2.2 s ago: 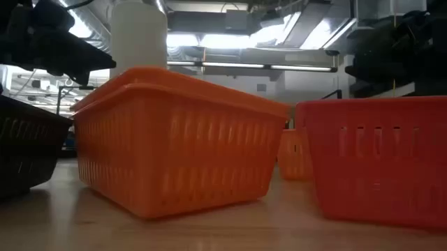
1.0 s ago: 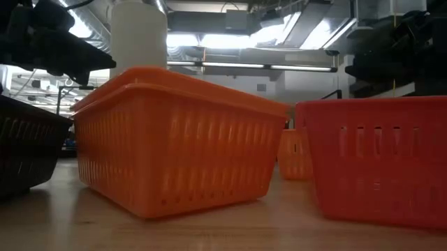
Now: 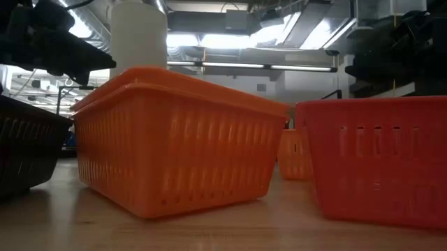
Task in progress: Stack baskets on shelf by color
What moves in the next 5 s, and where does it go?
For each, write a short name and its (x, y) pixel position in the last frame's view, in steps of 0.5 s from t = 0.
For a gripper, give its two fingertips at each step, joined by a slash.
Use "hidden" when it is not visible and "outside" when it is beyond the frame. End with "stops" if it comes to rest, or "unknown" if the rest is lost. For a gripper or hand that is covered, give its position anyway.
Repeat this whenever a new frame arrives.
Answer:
robot's left gripper: (114, 63)/(110, 60) (114, 63)/(110, 60) (114, 63)/(110, 60) (114, 63)/(110, 60) (114, 63)/(110, 60) (114, 62)/(110, 61) (113, 62)/(108, 60) (108, 61)/(102, 53) (105, 60)/(100, 51) (112, 62)/(107, 56) (112, 63)/(108, 56)
robot's right gripper: (351, 62)/(344, 70) (351, 60)/(344, 69) (352, 59)/(345, 70) (352, 58)/(345, 71) (365, 58)/(354, 72) (397, 21)/(375, 39) (383, 26)/(366, 41) (386, 26)/(368, 39) (373, 27)/(359, 38) outside/(370, 6) outside/(405, 0)

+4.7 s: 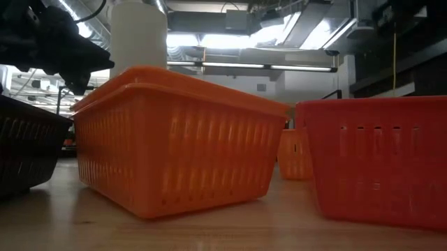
red plastic basket: hidden hidden hidden hidden hidden hidden hidden (329, 53) (302, 65) (303, 83) (301, 91)
robot's right gripper: outside (436, 34)/(414, 48) outside/(428, 95) outside/(425, 124) outside/(430, 161) (434, 165)/(433, 164) (423, 128)/(423, 128) (306, 29)/(306, 29) (285, 51)/(285, 51) (302, 82)/(302, 82) (301, 84)/(300, 84)

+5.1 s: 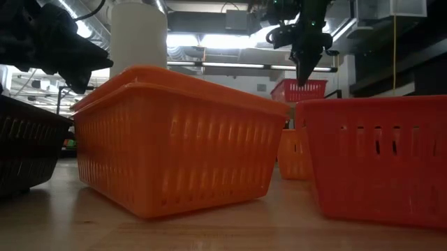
robot's left gripper: (111, 62)/(106, 56) (111, 62)/(106, 56) (111, 62)/(106, 56) (114, 51)/(110, 43) (111, 28)/(103, 17) (142, 108)/(140, 104) (135, 136)/(135, 138) (150, 101)/(147, 99) (121, 128)/(116, 128) (113, 162)/(108, 165) (117, 113)/(117, 113)
robot's right gripper: (300, 84)/(299, 84) (292, 69)/(292, 70) (304, 30)/(301, 40) (388, 46)/(378, 58) (401, 57)/(392, 69) (385, 41)/(376, 57) (375, 36)/(365, 52) (360, 46)/(351, 59) stops

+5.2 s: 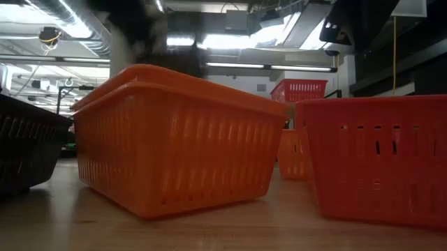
black plastic basket: (170, 64) (180, 72) (190, 80) (200, 89) stops
orange plastic basket: (178, 138) (178, 138) (178, 138) (178, 138) (178, 138) (178, 138) (178, 138) (178, 138) (199, 140) (220, 143) (237, 144)
orange plastic basket: (178, 149) (178, 149) (178, 149) (178, 149) (178, 149) (178, 149) (178, 149) (178, 149) (199, 151) (220, 152) (237, 154)
black plastic basket: (14, 146) (14, 146) (14, 146) (14, 146) (14, 146) (14, 146) (14, 146) (14, 146) (52, 148) (90, 150) (120, 152)
red plastic basket: (388, 161) (388, 161) (388, 161) (388, 161) (388, 161) (388, 161) (388, 161) (388, 161) (394, 160) (399, 160) (404, 159)
robot's left gripper: (158, 43)/(158, 43) (199, 49)/(199, 49) (194, 86)/(194, 86) (194, 91)/(194, 91) (194, 74)/(193, 73) (165, 11)/(162, 3) (70, 24)/(57, 12) outside (126, 161)/(119, 163) (167, 125)/(165, 124) (76, 41)/(68, 35)
robot's right gripper: (370, 39)/(359, 54) (390, 32)/(375, 48) (399, 29)/(382, 46) (399, 29)/(383, 46) (398, 29)/(382, 46) (393, 27)/(378, 44) (383, 27)/(369, 43) (375, 16)/(365, 34) outside/(378, 15) outside/(368, 7) outside

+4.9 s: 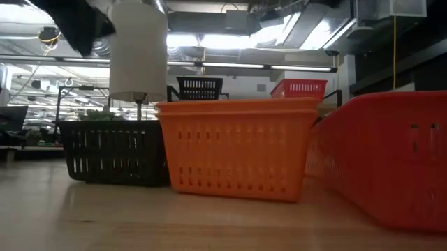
orange plastic basket: (237, 144) (237, 144) (238, 146) (227, 145) (213, 102) (221, 38) (241, 15) (243, 37) (242, 53) (239, 66) (239, 74)
orange plastic basket: (237, 154) (237, 154) (237, 154) (226, 153) (207, 132) (190, 153) stops
black plastic basket: (120, 152) (120, 152) (120, 152) (91, 151) stops
robot's left gripper: (87, 54)/(80, 49) (71, 22)/(62, 17) stops
robot's right gripper: outside (225, 84)/(226, 91) (235, 120)/(237, 121) (238, 122)/(238, 122) (216, 53)/(216, 53) outside outside (248, 11)/(248, 11) (243, 27)/(243, 27) (238, 39)/(238, 39) (238, 46)/(238, 46)

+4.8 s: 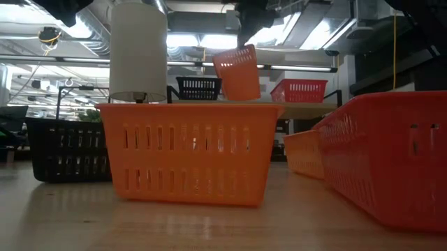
orange plastic basket: (237, 73) (241, 75) (245, 79) (246, 81) (246, 88) (247, 91) (249, 93) (249, 89) stops
robot's right gripper: (238, 45)/(238, 45) (242, 50)/(242, 50) (249, 55)/(249, 55) (251, 57)/(251, 57) (251, 72)/(251, 72) (255, 79)/(255, 79) (256, 79)/(256, 79) (256, 70)/(256, 70) (254, 67)/(254, 67) (279, 8)/(278, 9) outside

